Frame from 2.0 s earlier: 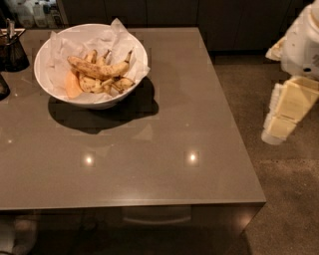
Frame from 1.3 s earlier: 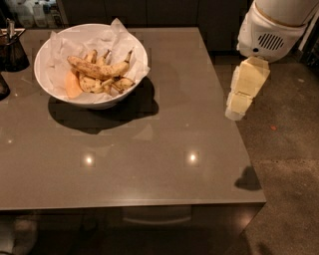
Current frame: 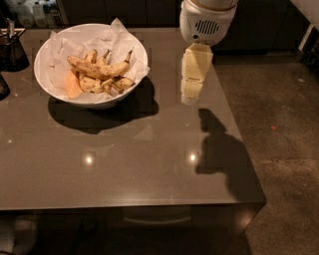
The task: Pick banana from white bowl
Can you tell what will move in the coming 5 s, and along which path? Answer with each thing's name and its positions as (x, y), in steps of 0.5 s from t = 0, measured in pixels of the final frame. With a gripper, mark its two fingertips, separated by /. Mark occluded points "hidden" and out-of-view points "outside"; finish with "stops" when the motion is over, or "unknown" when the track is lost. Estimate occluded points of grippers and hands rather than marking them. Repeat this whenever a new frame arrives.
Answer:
robot gripper: (188, 102)/(194, 42) (178, 95)/(186, 37) (150, 76)/(159, 22) (136, 73)/(143, 22) (121, 70)/(127, 21) (115, 68)/(124, 20) (105, 66)/(117, 19) (95, 65)/(108, 21) (91, 70)/(105, 25) (91, 76)/(104, 32) (92, 79)/(104, 39)

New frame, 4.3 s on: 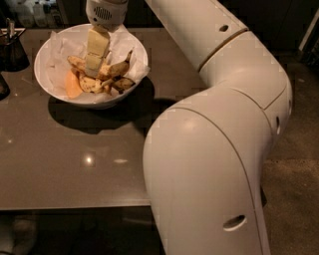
brown-spotted banana: (100, 69) (100, 69) (100, 69) (100, 69) (100, 69) (100, 69) (100, 69) (100, 68) (100, 67) (102, 62) (101, 59)
robot gripper: (91, 75)/(105, 30) (91, 78)/(104, 37) (95, 76)/(102, 49) (98, 73)/(101, 59) (98, 75)/(102, 59) (98, 77)/(102, 60) (98, 79)/(102, 62) (99, 79)/(102, 64) (100, 79)/(102, 65) (103, 73)/(105, 60) (102, 71)/(104, 57)

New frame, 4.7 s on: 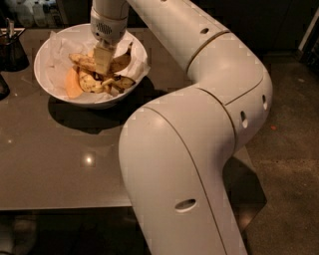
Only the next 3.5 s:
brown-spotted banana: (101, 62) (100, 58) (100, 59) (99, 62) (98, 66) (95, 68) (100, 77) (106, 86)
robot gripper: (102, 73)/(104, 59) (102, 70)/(104, 56) (102, 72)/(104, 57) (101, 75)/(103, 60) (100, 79)/(103, 63) (97, 81)/(100, 65) (102, 92)/(105, 75) (107, 102)/(110, 84)

